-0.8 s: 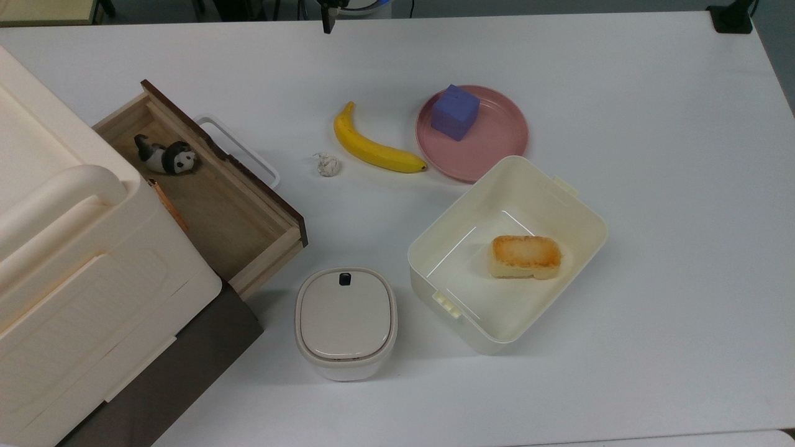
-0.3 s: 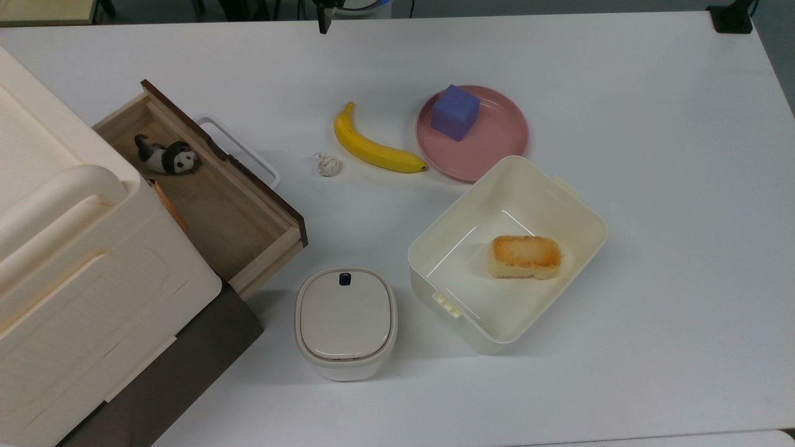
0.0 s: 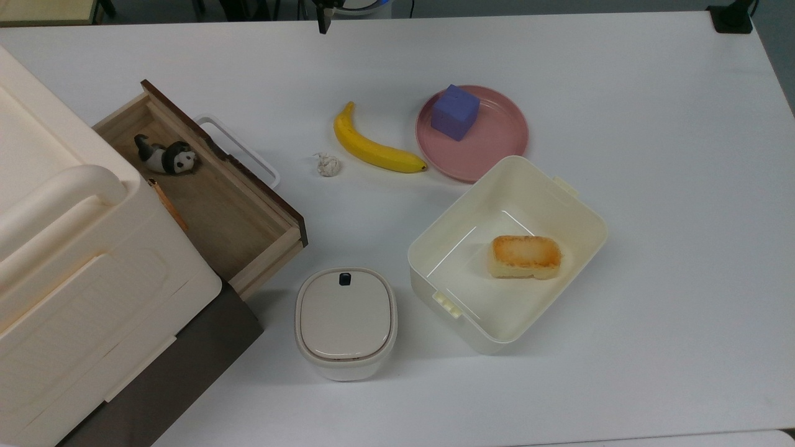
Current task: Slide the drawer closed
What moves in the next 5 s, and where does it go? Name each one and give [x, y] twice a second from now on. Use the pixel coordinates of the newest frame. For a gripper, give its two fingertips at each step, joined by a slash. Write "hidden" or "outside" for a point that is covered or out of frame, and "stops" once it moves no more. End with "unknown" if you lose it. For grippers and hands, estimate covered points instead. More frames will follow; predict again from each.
wooden drawer with white handle: [181, 194] [181, 194] [181, 194] [181, 194] [181, 194] [181, 194] [181, 194] [180, 194] [164, 204] [131, 228] [110, 244]
gripper: [254, 15]/[321, 29] [254, 15]/[321, 30] [255, 10]/[323, 22] [254, 18]/[318, 30] [266, 47]/[318, 60] [280, 88]/[303, 96] [287, 142]/[287, 142] [281, 164]/[281, 164] [245, 176]/[245, 176] [192, 180]/[192, 180] [153, 177]/[153, 177]

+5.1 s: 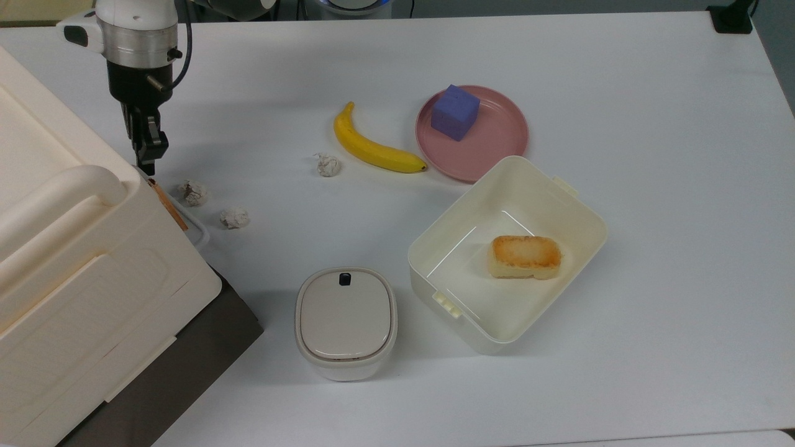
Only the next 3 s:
gripper: [147, 175]/[147, 175] [186, 158]/[186, 159] [252, 77]/[253, 77] [298, 29]/[298, 29] [298, 38]/[323, 39] [272, 28]/[341, 33] [257, 29]/[327, 36]

